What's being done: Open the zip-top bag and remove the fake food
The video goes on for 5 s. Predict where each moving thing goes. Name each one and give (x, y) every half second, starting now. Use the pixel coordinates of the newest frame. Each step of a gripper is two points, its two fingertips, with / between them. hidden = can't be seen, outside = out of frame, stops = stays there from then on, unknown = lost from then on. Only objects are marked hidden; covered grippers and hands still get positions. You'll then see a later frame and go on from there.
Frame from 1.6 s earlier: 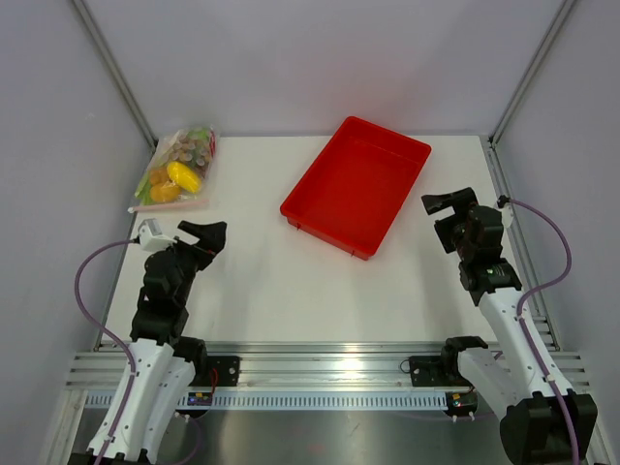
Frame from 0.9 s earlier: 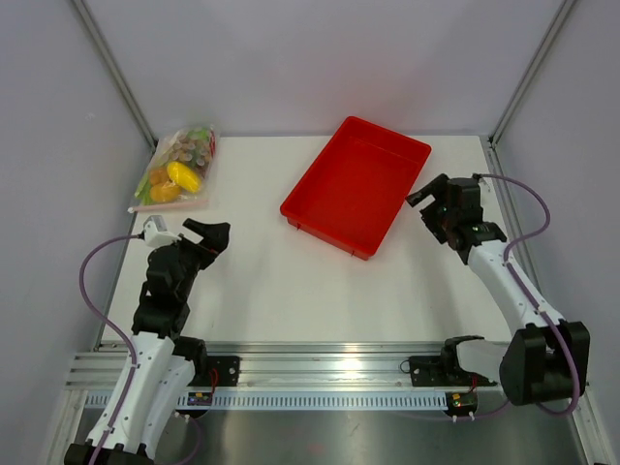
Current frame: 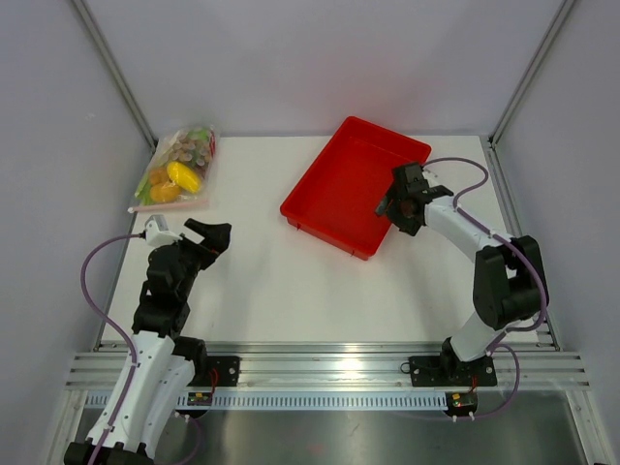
red plastic tray: (356, 187) (356, 187) (360, 187) (372, 187) (394, 186) (419, 184) stops
robot's left gripper: (208, 242)/(228, 225) (209, 242)/(229, 224) (209, 242)/(230, 225) (209, 242)/(229, 224) (209, 242)/(229, 224) (207, 242)/(227, 224) (205, 251)/(220, 227) (201, 255)/(205, 227) (195, 240)/(193, 215) (192, 209)/(189, 190) (193, 210)/(190, 190)
robot's right gripper: (380, 215)/(400, 228) (382, 219)/(395, 227) (385, 225)/(388, 227) (391, 230)/(394, 232) (411, 228)/(414, 231) (418, 209)/(435, 232) (422, 204)/(441, 230) (422, 202)/(440, 228) (424, 198)/(441, 223) stops

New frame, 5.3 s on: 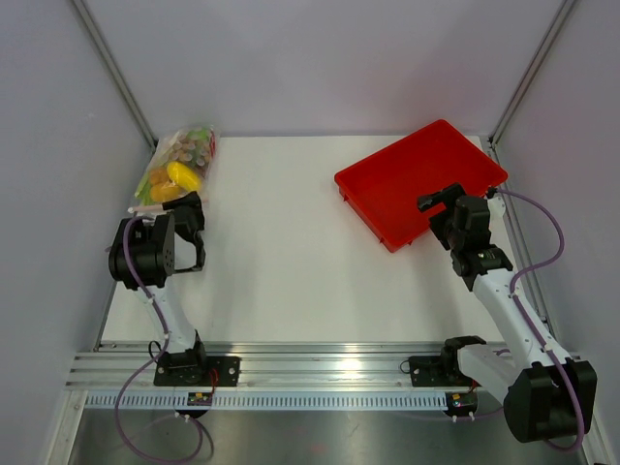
clear zip-top bag of fake food: (177, 170) (178, 169) (180, 169) (194, 176) (212, 187) (229, 199) (235, 206) (238, 209) (244, 211) (251, 214) (257, 215)
robot's left gripper: (195, 209)/(193, 192) (192, 197)/(191, 194) (197, 196)/(197, 196) (214, 196)/(214, 196) (233, 207)/(233, 207) (245, 224)/(245, 224) (244, 231)/(244, 231) (246, 233)/(246, 233) (255, 229)/(255, 229) (261, 235)/(261, 235) (271, 238)/(271, 238)
robot's right gripper: (420, 198)/(436, 223) (419, 198)/(436, 223) (418, 199)/(434, 223) (412, 202)/(429, 226) (405, 201)/(422, 224) (377, 205)/(398, 223) (347, 209)/(369, 218) (315, 219)/(339, 217) (295, 237)/(316, 221) (285, 252)/(302, 229) (286, 258)/(298, 236)

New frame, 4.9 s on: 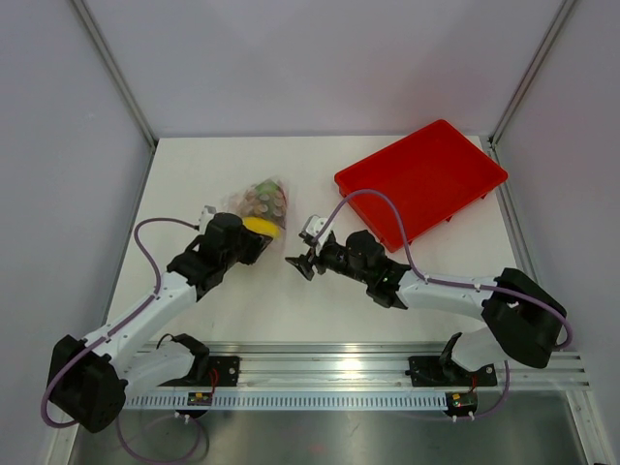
clear zip-top bag of fake food: (256, 215) (260, 217) (264, 219) (264, 222) (264, 224) (271, 227) (283, 229) (290, 233) stops
robot's left gripper: (270, 238)/(270, 238) (276, 241)/(276, 241) (279, 242)/(279, 242) (277, 241)/(279, 237) (262, 236)/(278, 219) (243, 231)/(269, 222) (241, 244)/(269, 241) (237, 243)/(266, 240) (233, 243)/(262, 239) (228, 245)/(257, 239) (227, 244)/(256, 238)
robot's right gripper: (286, 258)/(299, 235) (284, 260)/(294, 241) (282, 257)/(287, 245) (284, 248)/(284, 247) (287, 242)/(287, 242) (307, 229)/(307, 229) (322, 220)/(322, 220) (317, 220)/(336, 214) (322, 232)/(350, 237) (309, 258)/(334, 269) (309, 257)/(327, 268)

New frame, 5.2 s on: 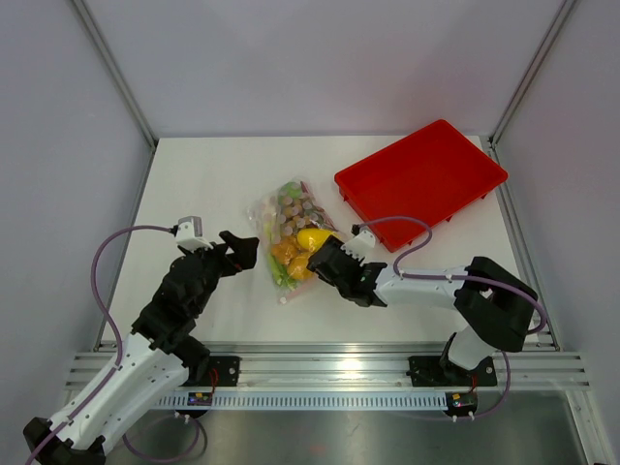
clear zip-top bag of fake food: (294, 236) (294, 236) (295, 236) (300, 235) (310, 225) (316, 218) stops
robot's left gripper: (227, 244)/(256, 238) (227, 244)/(256, 238) (226, 244)/(255, 238) (231, 243)/(259, 243) (234, 236)/(260, 244) (238, 236)/(265, 250) (255, 235)/(281, 255) (266, 234)/(285, 254) (276, 234)/(291, 251) (283, 234)/(293, 248) (283, 234)/(293, 248)
robot's right gripper: (311, 258)/(328, 268) (314, 257)/(322, 263) (319, 261)/(319, 261) (320, 246)/(320, 246) (324, 225)/(324, 225) (325, 209)/(325, 209) stops

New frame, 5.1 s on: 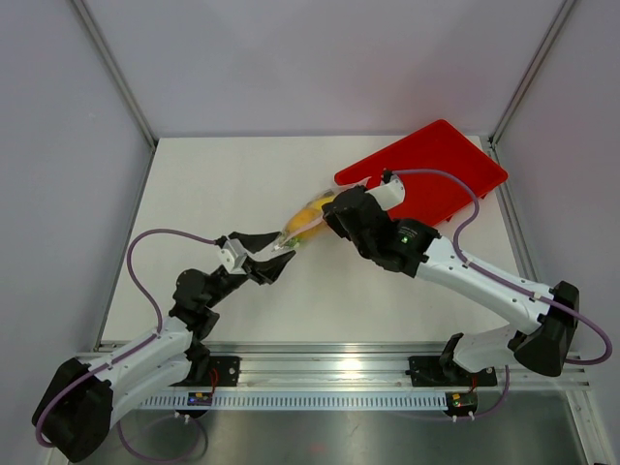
clear zip-top bag of fake food: (317, 215) (320, 218) (320, 221) (322, 226) (322, 230) (320, 227) (319, 225) (318, 225) (318, 226) stops
robot's left gripper: (282, 233)/(295, 250) (281, 233)/(295, 251) (287, 241)/(287, 241) (286, 241)/(286, 241) (282, 236)/(282, 236) (279, 235)/(280, 235) (277, 233)/(278, 233) (277, 233)/(277, 233) (277, 233)/(277, 233) (277, 233)/(277, 233) (262, 234)/(273, 243)
robot's right gripper: (326, 206)/(326, 206) (329, 203)/(329, 203) (328, 204)/(328, 204) (325, 197)/(347, 210) (314, 204)/(349, 198) (305, 247)/(323, 213) (286, 250)/(289, 217) (272, 241)/(271, 215) (268, 239)/(268, 221) (266, 232)/(266, 231) (266, 231)/(266, 230)

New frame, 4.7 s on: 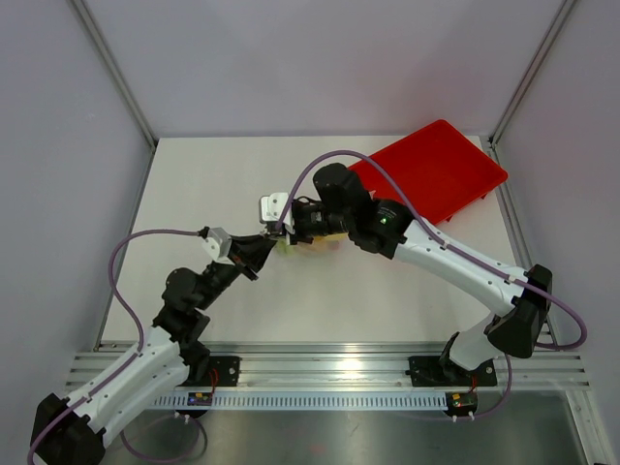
clear zip-top bag of fake food: (318, 228) (320, 232) (321, 232) (322, 233) (322, 236) (322, 239) (323, 240) (322, 251) (323, 258) stops
robot's left gripper: (274, 233)/(276, 235) (259, 231)/(272, 243) (269, 233)/(277, 241) (275, 239)/(275, 239) (273, 239)/(273, 239) (268, 234)/(277, 243) (271, 233)/(282, 247) (281, 239)/(291, 256) (282, 247)/(289, 266) (289, 253)/(293, 268) (291, 248)/(295, 260)
robot's right gripper: (266, 232)/(266, 231) (267, 232)/(267, 231) (269, 235)/(269, 234) (269, 234)/(269, 233) (276, 237)/(276, 236) (281, 239)/(281, 238) (284, 243)/(284, 242) (282, 243)/(282, 242) (286, 252)/(286, 251) stops

